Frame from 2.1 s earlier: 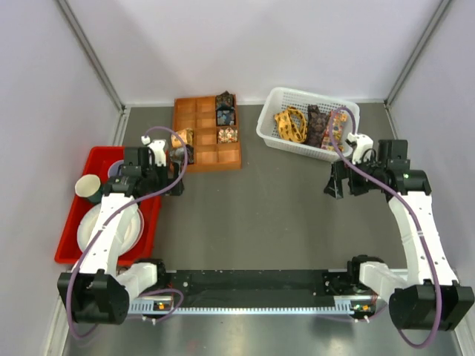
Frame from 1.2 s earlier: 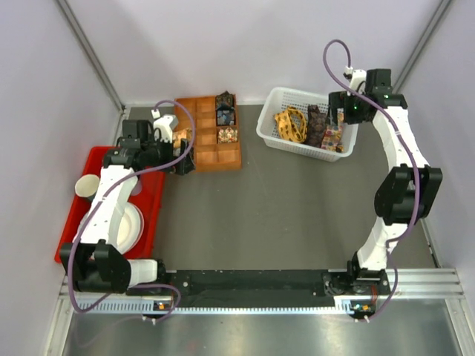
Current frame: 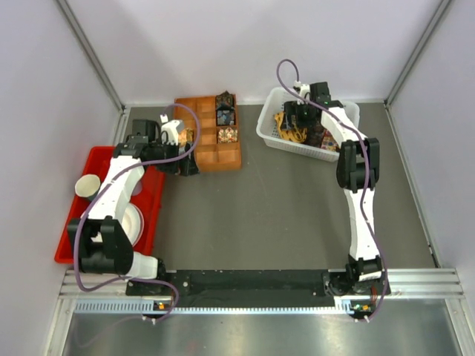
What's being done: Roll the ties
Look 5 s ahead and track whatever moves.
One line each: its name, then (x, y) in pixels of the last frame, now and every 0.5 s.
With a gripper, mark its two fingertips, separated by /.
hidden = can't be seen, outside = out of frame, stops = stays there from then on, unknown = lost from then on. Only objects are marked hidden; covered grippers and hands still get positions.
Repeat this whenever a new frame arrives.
yellow patterned tie: (291, 125) (290, 126) (289, 126) (328, 81) (343, 105) (303, 180) (279, 211) (280, 211) (279, 211) (263, 207) (246, 203)
robot's left gripper: (179, 169)/(198, 172) (179, 171)/(198, 174) (179, 173)/(198, 176) (178, 169)/(198, 172) (179, 166)/(198, 171) (180, 170)/(198, 178) (192, 176)/(205, 194) (283, 197)/(285, 219) (313, 212)/(319, 230) (284, 230)/(284, 230) (215, 209)/(215, 209)
robot's right gripper: (281, 128)/(296, 126) (281, 130)/(294, 128) (284, 132)/(284, 132) (328, 62)/(328, 62) (350, 89)/(350, 89) (290, 169)/(290, 169) (271, 178)/(283, 170) (360, 170)/(373, 174) (384, 179)/(396, 182) (351, 181)/(363, 181) (289, 188)/(297, 171)

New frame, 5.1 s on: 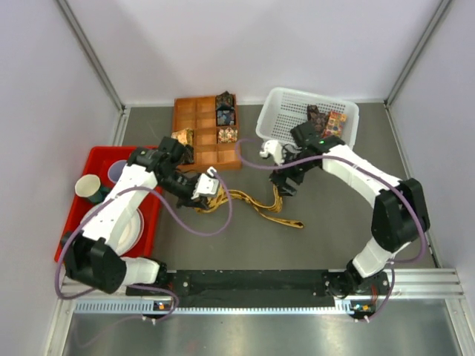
yellow patterned tie: (241, 202) (247, 203) (250, 204) (283, 216) (292, 220) (292, 220) (293, 220) (297, 220) (296, 219) (295, 219) (292, 219)
robot's left gripper: (209, 209)/(209, 209) (196, 222)/(196, 222) (195, 224)/(195, 224) (213, 221)/(212, 224) (200, 200)/(195, 215) (241, 223)/(239, 231) (207, 222)/(207, 222) (203, 185)/(206, 207) (235, 204)/(234, 221) (209, 212)/(209, 217) (186, 197)/(194, 220)
robot's right gripper: (279, 194)/(285, 175) (270, 218)/(270, 198) (280, 211)/(280, 211) (343, 221)/(343, 221) (349, 229)/(349, 229) (349, 231)/(349, 231) (354, 230)/(354, 230) (352, 217)/(357, 212) (373, 214)/(379, 212) (376, 218)/(377, 218) (375, 218)/(377, 217)

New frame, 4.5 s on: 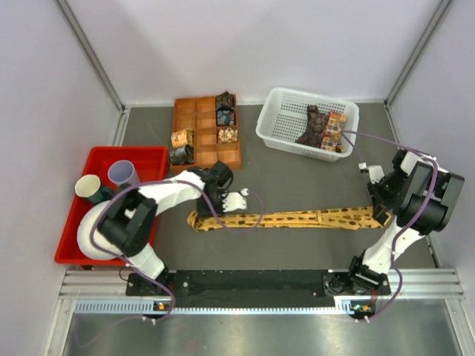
yellow patterned tie: (295, 219) (291, 219) (288, 220) (291, 220) (294, 222) (309, 219) (317, 214) (313, 213) stops
robot's left gripper: (205, 212)/(205, 218) (187, 196)/(195, 219) (198, 185)/(212, 205) (199, 205)/(203, 228) (194, 216)/(192, 237) (200, 203)/(201, 205) (201, 204)/(202, 208) (203, 206)/(204, 212) (202, 210)/(204, 218) (212, 192)/(214, 207) (222, 168)/(230, 192)
robot's right gripper: (376, 218)/(377, 218) (375, 218)/(377, 217) (347, 222)/(353, 217) (350, 222)/(353, 220) (360, 225)/(361, 224) (375, 229)/(376, 228) (379, 218)/(386, 213) (382, 221)/(385, 218) (386, 217)/(389, 215) (391, 211)/(397, 208) (355, 147)/(375, 133)

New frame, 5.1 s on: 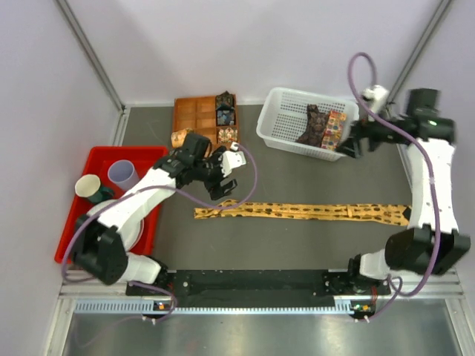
robot's left gripper: (225, 171)/(231, 192) (225, 199)/(225, 205) (217, 217)/(216, 224) (224, 198)/(223, 213) (230, 205)/(229, 210) (222, 218)/(221, 220) (221, 210)/(220, 225) (191, 196)/(193, 215) (194, 205)/(193, 223) (196, 208)/(196, 220) (209, 203)/(208, 208)
robot's right gripper: (337, 149)/(353, 135) (292, 188)/(300, 184) (274, 199)/(279, 196) (273, 208)/(276, 206) (275, 210)/(278, 208) (277, 212)/(281, 209) (270, 201)/(273, 199) (237, 207)/(239, 206) (226, 210)/(226, 210) stops

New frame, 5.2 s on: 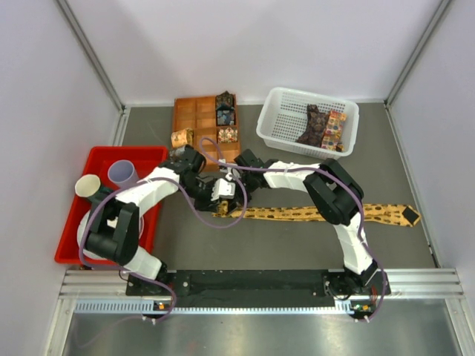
robot's left gripper: (219, 207)/(218, 211) (221, 209)/(220, 214) (223, 210)/(223, 215) (223, 209)/(223, 216) (224, 202)/(225, 218) (228, 208)/(228, 217) (230, 204)/(229, 221) (231, 210)/(231, 214) (231, 210)/(231, 214) (228, 205)/(228, 219) (217, 208)/(216, 220)
robot's right gripper: (226, 213)/(226, 213) (237, 207)/(241, 206) (231, 206)/(237, 206) (230, 206)/(231, 207) (235, 211)/(235, 211) (235, 209)/(235, 209) (235, 209)/(235, 209) (235, 210)/(236, 210) (234, 210)/(238, 211) (238, 212)/(238, 212) (240, 212)/(240, 212)

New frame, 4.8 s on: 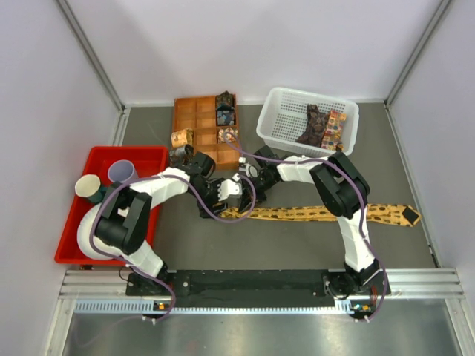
yellow patterned tie: (322, 214) (324, 214) (325, 214) (326, 214) (327, 214) (327, 214) (327, 214) (327, 214) (327, 214) (329, 214) (332, 214)
robot's left gripper: (216, 203)/(217, 218) (220, 209)/(219, 215) (236, 208)/(236, 214) (235, 212)/(235, 215) (235, 212)/(235, 215) (235, 212)/(235, 215) (235, 212)/(235, 215) (231, 208)/(231, 221) (225, 206)/(226, 218) (235, 208)/(234, 213) (245, 208)/(245, 215)
robot's right gripper: (240, 212)/(240, 212) (240, 212)/(240, 212) (240, 212)/(240, 212) (240, 211)/(240, 212) (247, 205)/(251, 206) (240, 203)/(243, 205) (238, 209)/(239, 210) (244, 214)/(244, 214) stops

